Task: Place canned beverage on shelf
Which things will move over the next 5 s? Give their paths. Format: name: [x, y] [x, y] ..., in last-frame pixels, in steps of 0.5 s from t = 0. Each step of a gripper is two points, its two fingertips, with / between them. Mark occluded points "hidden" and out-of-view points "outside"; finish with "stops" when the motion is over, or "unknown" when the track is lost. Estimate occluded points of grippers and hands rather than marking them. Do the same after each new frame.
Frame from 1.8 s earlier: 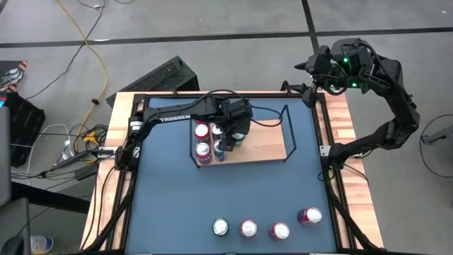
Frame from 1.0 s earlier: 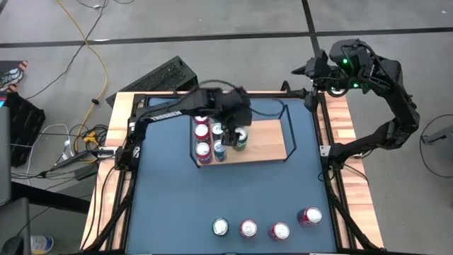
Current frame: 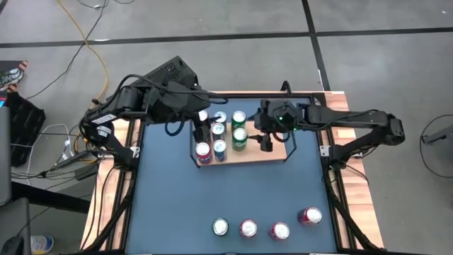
robot's left gripper: [215, 97]/[221, 116] [215, 97]/[221, 116] [213, 98]/[220, 117] [213, 98]/[220, 117] [216, 122]/[219, 141] [213, 174]/[218, 192] [219, 193]/[224, 211] [227, 210]/[230, 228] [224, 219]/[227, 237] [222, 217]/[225, 235] [225, 219]/[227, 232]
robot's right gripper: [246, 136]/[247, 120] [243, 135]/[245, 120] [237, 137]/[238, 122] [238, 132]/[240, 118] [243, 131]/[244, 114] [284, 92]/[293, 74] [280, 100]/[287, 83] [280, 101]/[287, 85] [280, 103]/[287, 87] [281, 105]/[288, 88] [282, 101]/[290, 85]

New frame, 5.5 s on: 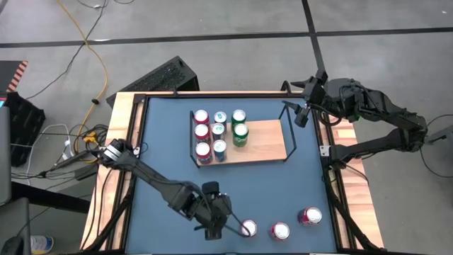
robot's left gripper: [225, 206]/[226, 220] [239, 174]/[238, 187] [249, 149]/[248, 162] [246, 144]/[245, 156] [246, 143]/[246, 155] [246, 140]/[246, 152] [245, 140]/[245, 153] [245, 139]/[244, 153] [243, 137]/[244, 153] [244, 134]/[245, 150] [245, 124]/[246, 144]
robot's right gripper: [282, 100]/[290, 84] [282, 100]/[290, 84] [284, 99]/[292, 84] [286, 97]/[295, 82] [288, 94]/[298, 79] [288, 94]/[297, 79] [288, 94]/[297, 79] [288, 94]/[297, 79] [288, 94]/[297, 79] [290, 99]/[298, 83] [302, 149]/[303, 133]

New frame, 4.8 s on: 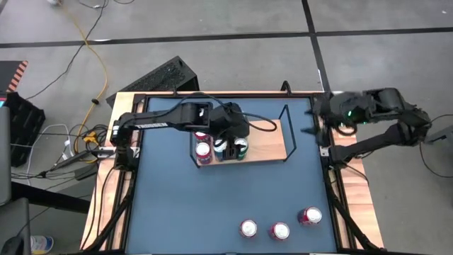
dark red soda can: [248, 228] [248, 228] [248, 228] [248, 228] [248, 228] [248, 228] [248, 228] [248, 228] [255, 223] [262, 217] [269, 212]
robot's left gripper: [246, 128]/[246, 146] [246, 132]/[248, 153] [240, 163]/[235, 185] [244, 199]/[236, 221] [262, 206]/[261, 229] [263, 214]/[264, 236] [254, 218]/[257, 238] [251, 219]/[255, 239] [252, 226]/[254, 242] [265, 219]/[263, 237] [273, 202]/[269, 221]
robot's right gripper: [299, 129]/[303, 114] [308, 173]/[307, 156] [303, 192]/[307, 176] [295, 198]/[300, 182] [293, 196]/[298, 180] [293, 195]/[297, 179] [292, 194]/[296, 178] [291, 194]/[296, 178] [290, 193]/[295, 177] [289, 188]/[296, 172] [290, 177]/[298, 162]

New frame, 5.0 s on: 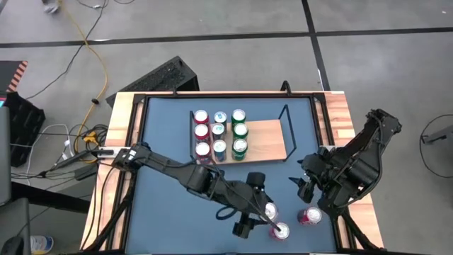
dark red soda can: [269, 212] [260, 170] [259, 123] [263, 118] [263, 120] [260, 121] stops
robot's left gripper: [273, 202]/[269, 221] [267, 162]/[262, 177] [264, 115]/[258, 130] [268, 104]/[263, 117] [269, 109]/[265, 120] [265, 112]/[261, 123] [264, 111]/[260, 122] [264, 111]/[259, 124] [264, 107]/[261, 121] [253, 95]/[252, 111] [227, 110]/[223, 130]
robot's right gripper: [290, 177]/[298, 162] [285, 164]/[295, 152] [279, 147]/[291, 138] [279, 144]/[292, 135] [280, 144]/[293, 135] [280, 144]/[293, 135] [280, 144]/[292, 134] [280, 144]/[292, 134] [280, 144]/[292, 133] [271, 130]/[280, 117] [262, 121]/[260, 106]

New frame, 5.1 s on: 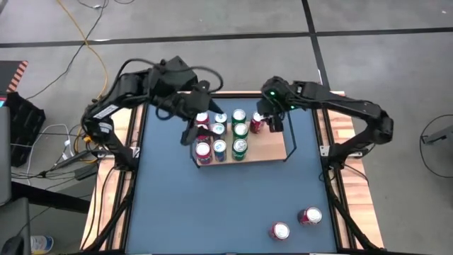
robot's left gripper: [224, 114]/[220, 134] [217, 119]/[216, 141] [217, 119]/[216, 141] stops
robot's right gripper: [259, 120]/[258, 106] [256, 123]/[253, 110] [259, 124]/[258, 111] [255, 124]/[258, 111] [250, 117]/[253, 103] [257, 121]/[252, 108] [259, 120]/[255, 106] [256, 121]/[252, 106] stops

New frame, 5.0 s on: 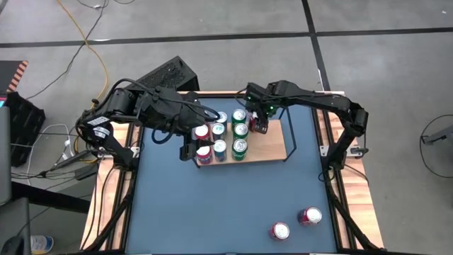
robot's left gripper: [215, 122]/[215, 144] [215, 122]/[215, 144] [215, 122]/[215, 144] [232, 125]/[232, 147] [275, 158]/[273, 179] [306, 197]/[301, 218] [302, 197]/[299, 219] [277, 167]/[276, 193] [273, 165]/[272, 190] stops
robot's right gripper: [257, 124]/[261, 113] [257, 125]/[262, 114] [257, 127]/[263, 114] [276, 118]/[283, 104] [305, 106]/[315, 95] [312, 114]/[320, 102] [314, 152]/[317, 140] [329, 196]/[331, 182] [324, 221]/[325, 204] [314, 224]/[315, 203] [311, 222]/[311, 204]

